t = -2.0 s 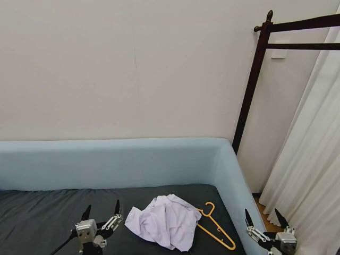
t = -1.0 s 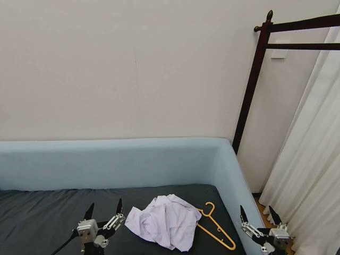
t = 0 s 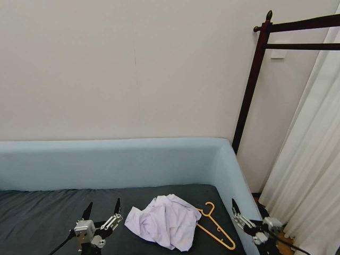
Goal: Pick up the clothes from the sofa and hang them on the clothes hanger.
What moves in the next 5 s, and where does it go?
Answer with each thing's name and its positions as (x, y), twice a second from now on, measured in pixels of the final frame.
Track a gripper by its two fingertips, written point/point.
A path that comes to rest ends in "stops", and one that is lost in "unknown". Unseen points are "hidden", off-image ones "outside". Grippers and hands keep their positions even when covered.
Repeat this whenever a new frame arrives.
lavender shirt: (166, 222) (166, 222) (166, 222) (166, 222) (164, 219) (163, 213) (172, 193) (171, 152) (161, 194) (159, 223) (158, 225)
robot's left gripper: (93, 204)/(118, 200) (63, 219)/(90, 213) (50, 226)/(79, 218) (50, 226)/(79, 218) (52, 227)/(81, 219) (54, 226)/(82, 218) (52, 225)/(81, 217) (49, 224)/(79, 215) (51, 223)/(80, 215) (51, 223)/(80, 215) (48, 223)/(77, 215)
robot's right gripper: (260, 205)/(237, 202) (211, 210)/(197, 202) (199, 216)/(187, 206) (200, 223)/(190, 217) (190, 217)/(188, 216) (184, 191)/(184, 191) (175, 133)/(175, 133) (178, 72)/(178, 72) (150, 188)/(150, 188) (158, 254)/outside (180, 232)/(167, 237)

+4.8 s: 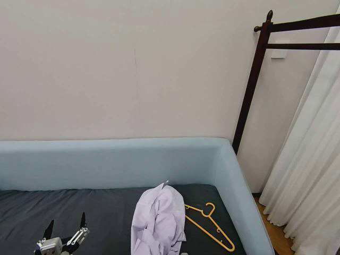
lavender shirt: (158, 225) (158, 225) (158, 225) (158, 225) (159, 225) (164, 224) (170, 223) stops
robot's left gripper: (54, 223)/(82, 215) (41, 224)/(70, 217) (38, 225)/(67, 219) (41, 227)/(70, 221) (42, 227)/(71, 221) (47, 227)/(76, 221) (45, 227)/(74, 221) (42, 228)/(72, 222) stops
robot's right gripper: outside (187, 219)/(171, 223) (181, 214)/(168, 218) (173, 222)/(169, 224) (178, 212)/(178, 212) (209, 194)/(208, 194) (221, 195)/(212, 195) (200, 215)/(183, 220) (194, 215)/(179, 222) (195, 219)/(185, 222) (193, 219)/(192, 220)

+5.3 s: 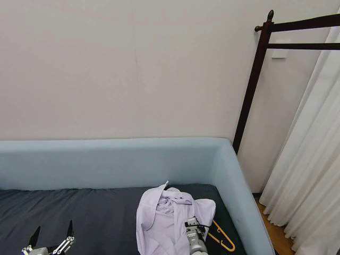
robot's left gripper: (40, 229)/(69, 223) (48, 226)/(76, 220) (52, 227)/(80, 221) (45, 230)/(74, 224) (45, 230)/(74, 224) (44, 231)/(73, 224) (44, 231)/(73, 225) (45, 231)/(74, 224) (43, 232)/(72, 226) stops
robot's right gripper: (195, 217)/(195, 217) (194, 188)/(194, 189) (197, 220)/(195, 221) (192, 220)/(182, 225) (197, 220)/(182, 226) (199, 219)/(191, 223) (197, 219)/(196, 219) (194, 219)/(192, 219) (197, 216)/(188, 221) (204, 217)/(189, 221) (202, 214)/(193, 216)

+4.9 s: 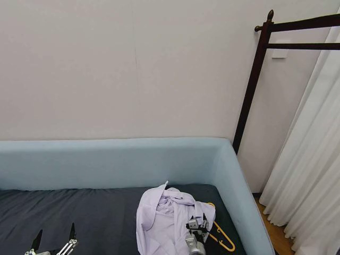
lavender shirt: (172, 224) (170, 220) (169, 217) (166, 212) (162, 206) (160, 203) (158, 203) (157, 202) (156, 202) (155, 202) (154, 200)
robot's left gripper: (42, 232)/(72, 225) (42, 232)/(71, 225) (51, 226)/(79, 219) (89, 199)/(112, 202) (105, 196)/(125, 204) (121, 196)/(139, 202) (127, 193)/(139, 196) (115, 194)/(134, 198) (116, 195)/(135, 198) (126, 193)/(140, 195) (127, 192)/(131, 193)
robot's right gripper: (204, 215)/(194, 217) (196, 216)/(194, 217) (194, 189)/(194, 189) (180, 147)/(180, 147) (167, 135)/(167, 135) (164, 132)/(164, 132) (158, 134)/(158, 134) (157, 133)/(157, 133) (155, 133)/(155, 133) (152, 135)/(152, 135) (154, 132)/(154, 132)

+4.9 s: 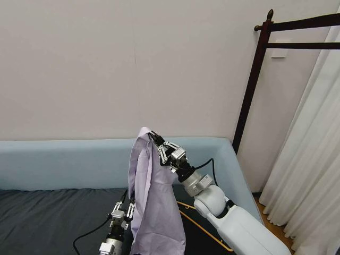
lavender shirt: (155, 202) (148, 193) (109, 161) (122, 163) (135, 166) (140, 167) (133, 166) (136, 175) (133, 181) (128, 210) (125, 226)
robot's left gripper: (127, 192)/(133, 193) (105, 165)/(105, 165) (68, 103)/(68, 103) (72, 112)/(72, 112) (80, 122)/(80, 122) (79, 118)/(79, 118) (76, 106)/(77, 106) (68, 116)/(69, 116) (74, 116)/(74, 116) (81, 178)/(81, 178) (82, 183)/(82, 183)
robot's right gripper: (153, 133)/(152, 134) (165, 127)/(165, 127) (176, 91)/(176, 91) (181, 93)/(181, 93) (196, 91)/(196, 91) (191, 98)/(191, 98) (177, 93)/(177, 94) (182, 90)/(182, 90) (183, 107)/(183, 107) (188, 173)/(181, 177) (221, 210)/(208, 219)

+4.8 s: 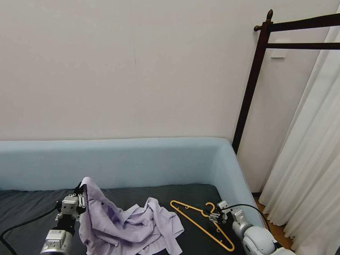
orange clothes hanger: (206, 223) (206, 223) (206, 223) (207, 215) (187, 208) (166, 209) (151, 213) (144, 215) (144, 213) (146, 209) (143, 201)
robot's left gripper: (82, 184)/(82, 184) (80, 180)/(80, 180) (80, 179)/(80, 179) (81, 177)/(81, 177) (79, 172)/(80, 172) (82, 172)/(82, 172) (83, 174)/(83, 174) (85, 174)/(85, 174) (86, 176)/(86, 176) (88, 180)/(88, 180) (104, 195)/(104, 195)
robot's right gripper: (219, 204)/(207, 211) (219, 216)/(210, 222) (218, 222)/(216, 224) (219, 220)/(219, 220) (204, 206)/(203, 207) (184, 208)/(183, 209) (172, 220)/(171, 221) (172, 211)/(171, 212) (163, 214)/(163, 214) (168, 210)/(168, 211) (166, 204)/(165, 204)

